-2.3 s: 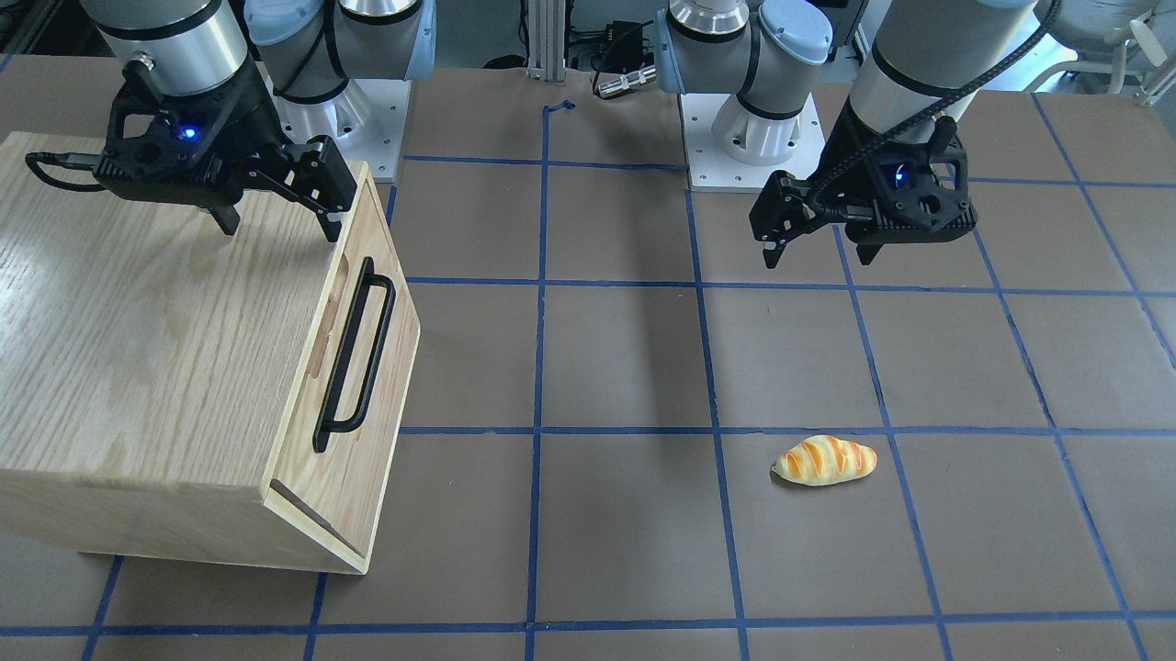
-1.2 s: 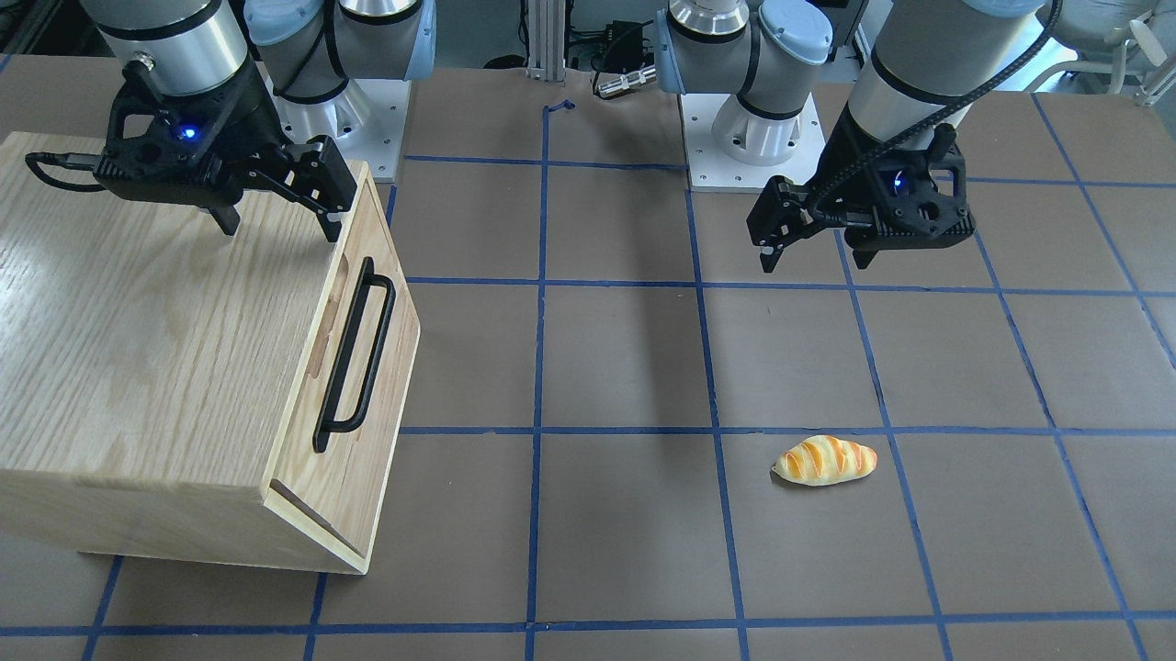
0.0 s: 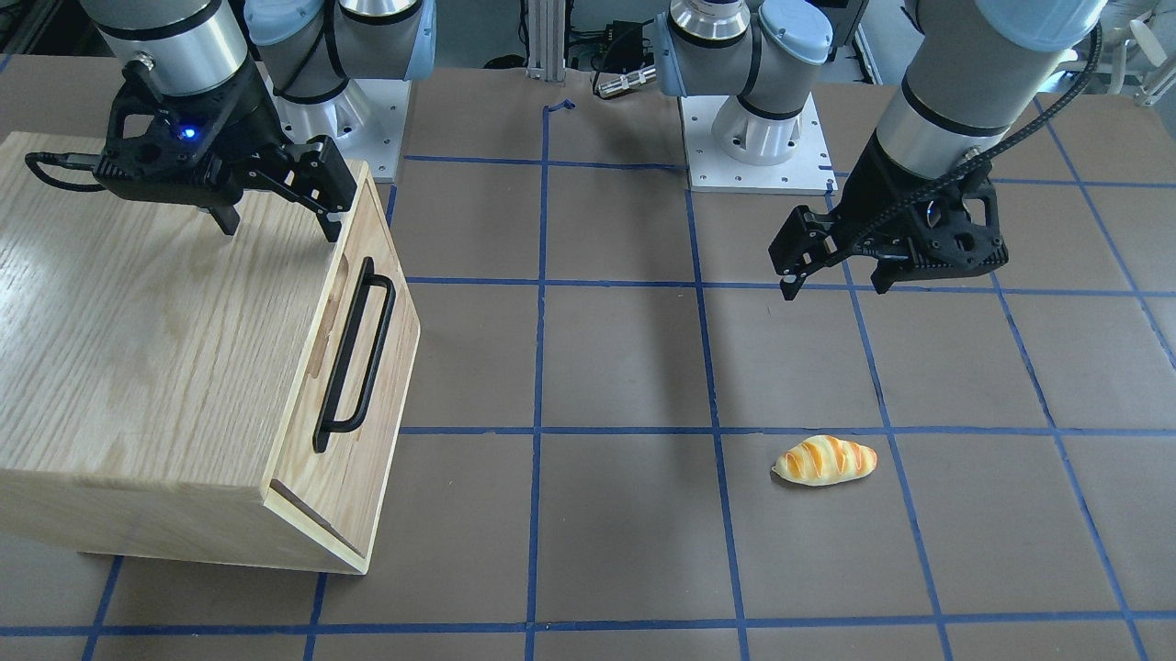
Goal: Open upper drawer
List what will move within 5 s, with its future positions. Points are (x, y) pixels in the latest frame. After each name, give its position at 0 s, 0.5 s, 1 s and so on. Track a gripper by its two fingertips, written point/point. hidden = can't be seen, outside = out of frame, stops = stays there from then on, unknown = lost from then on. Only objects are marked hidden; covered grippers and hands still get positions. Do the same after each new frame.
robot's left gripper: (869, 287)/(786, 293) (789, 309)/(706, 309) (672, 329)/(586, 325) (580, 338)/(493, 331) (524, 356)/(437, 348) (486, 363)/(399, 354) (468, 365)/(381, 356) (454, 360)/(367, 348) (449, 361)/(362, 348) stops

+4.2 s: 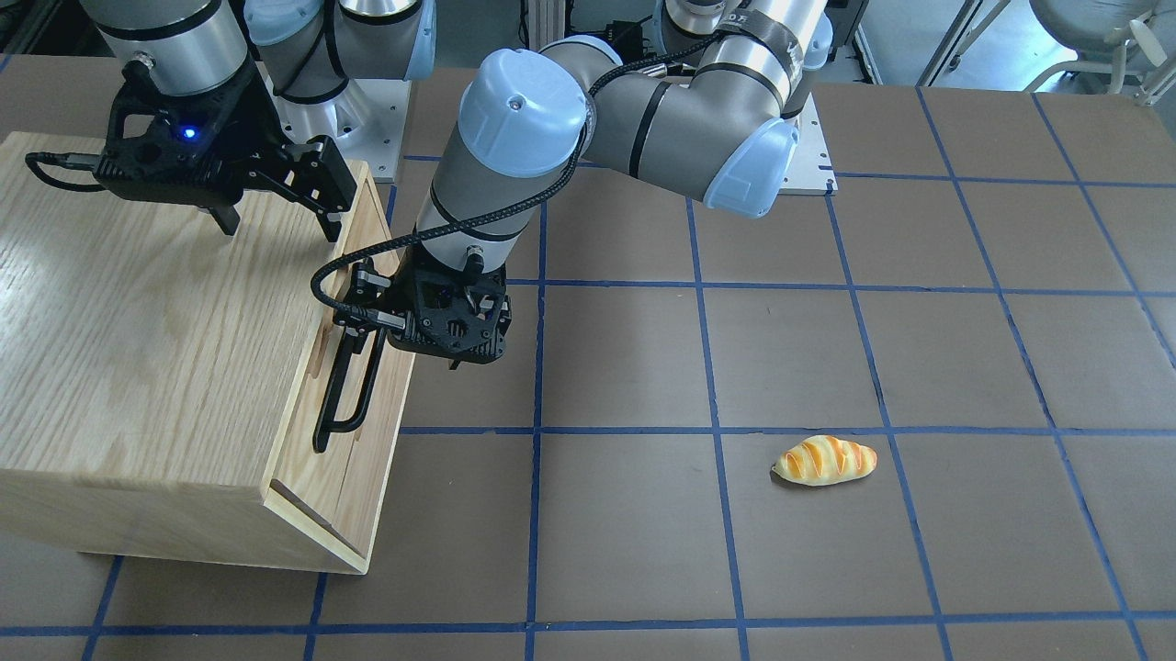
wooden upper drawer with black handle: (220, 364) (220, 364) (220, 364) (224, 364) (236, 364) (254, 364) (271, 364) (298, 364) (328, 365) (358, 365) (388, 367)
robot's left gripper: (448, 363)/(362, 349) (449, 367)/(364, 355) (451, 370)/(366, 357) (460, 374)/(375, 359) (472, 382)/(386, 367) (484, 386)/(397, 371) (507, 396)/(419, 381) (535, 411)/(448, 398) (565, 424)/(477, 413) (587, 431)/(498, 422) (617, 443)/(528, 436)

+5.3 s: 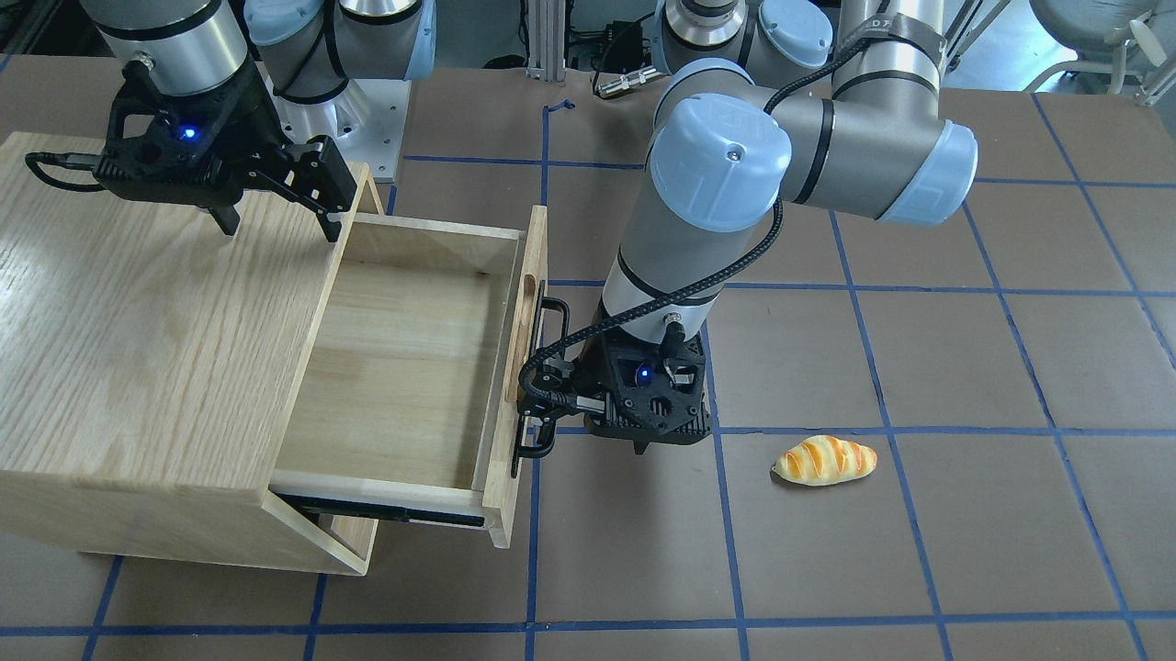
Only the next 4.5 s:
robot's left gripper: (634, 447)/(546, 440) (656, 449)/(567, 442) (666, 446)/(577, 440) (681, 448)/(593, 443) (748, 426)/(657, 420) (857, 370)/(765, 369) (863, 329)/(776, 331) (868, 311)/(780, 315) (870, 287)/(781, 290) (874, 282)/(784, 286)

